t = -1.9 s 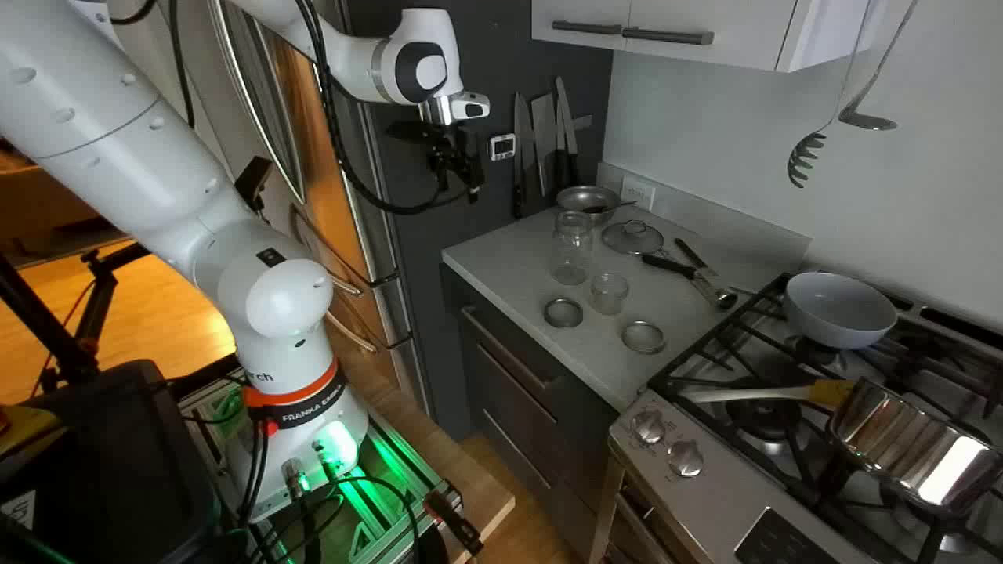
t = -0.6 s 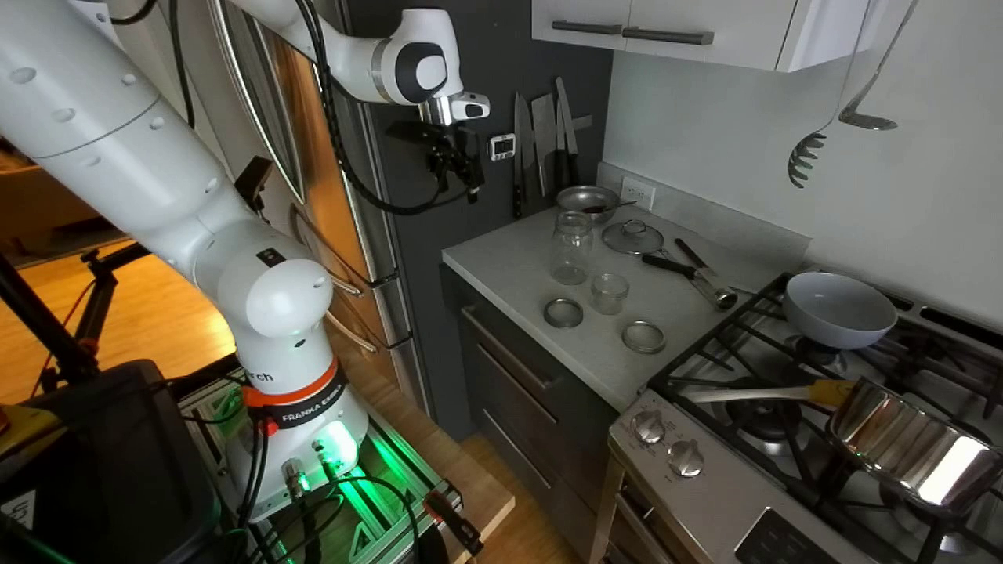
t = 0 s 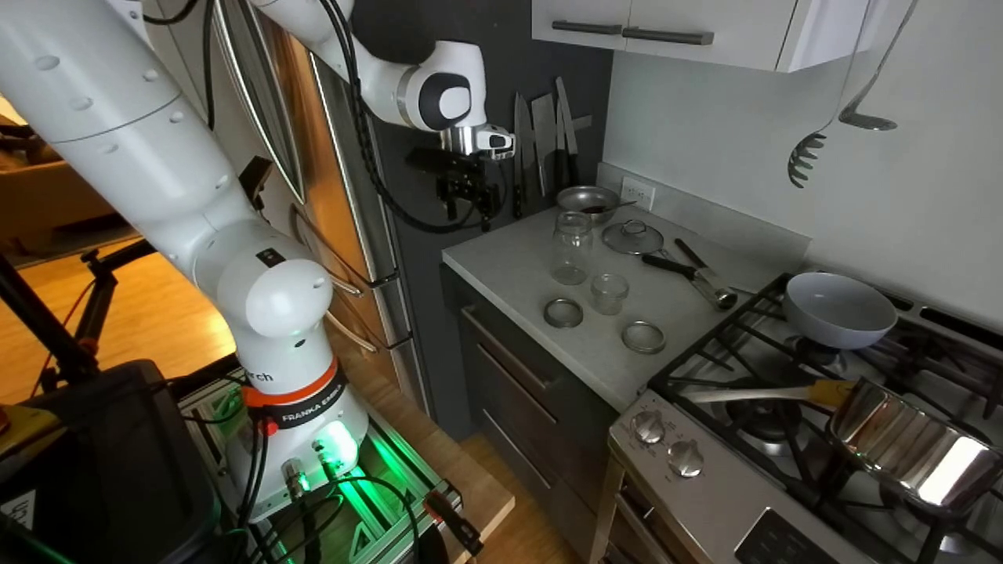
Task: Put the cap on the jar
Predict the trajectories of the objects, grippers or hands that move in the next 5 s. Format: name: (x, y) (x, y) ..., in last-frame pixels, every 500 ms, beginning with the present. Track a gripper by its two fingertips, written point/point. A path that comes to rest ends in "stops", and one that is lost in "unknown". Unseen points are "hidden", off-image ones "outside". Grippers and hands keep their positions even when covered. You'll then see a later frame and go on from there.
gripper: (487, 231)/(455, 221) (496, 272)/(461, 260) (501, 275)/(466, 263) (532, 309)/(497, 293) (544, 319)/(509, 302) (565, 326)/(529, 309) (589, 330)/(552, 313) (590, 329)/(555, 312) (598, 326)/(564, 309) (595, 327)/(572, 316) (592, 328)/(570, 317)

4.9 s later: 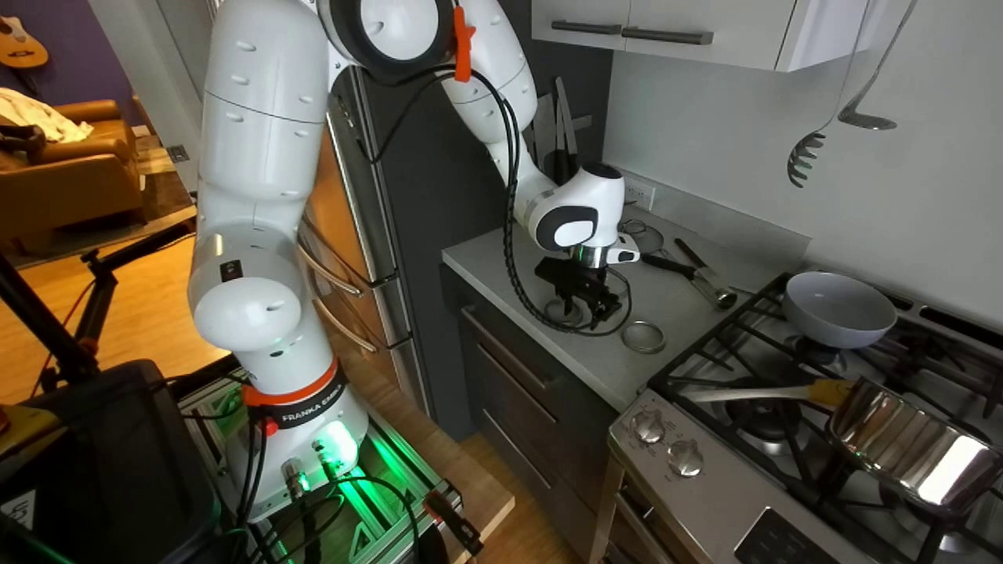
silver metal jar cap: (563, 313) (564, 313) (563, 307) (561, 301) (556, 289) (547, 256) (548, 241) (555, 226) (565, 212) stops
gripper: (594, 328)/(569, 315) (584, 324)/(577, 320) (584, 320)/(576, 316) (582, 317)/(579, 315) (577, 295)/(574, 294) (571, 259)/(567, 259) (572, 244)/(568, 244) (583, 223)/(579, 224) (587, 207)/(583, 207) (589, 215)/(586, 215) (594, 214)/(591, 214)

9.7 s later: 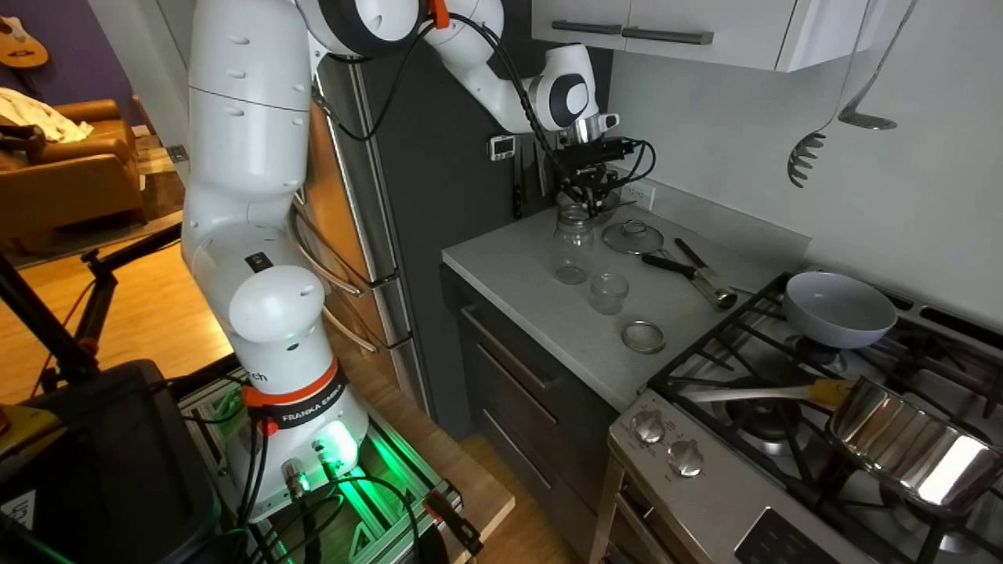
gripper: (598, 215)/(594, 216) (597, 216)/(593, 217) (597, 217)/(593, 217) (596, 215)/(593, 216) (596, 216)/(593, 217) (596, 218)/(591, 219) (609, 205)/(583, 211) (610, 174)/(573, 182) (593, 148)/(554, 153) (581, 136)/(540, 140) (579, 137)/(538, 141)

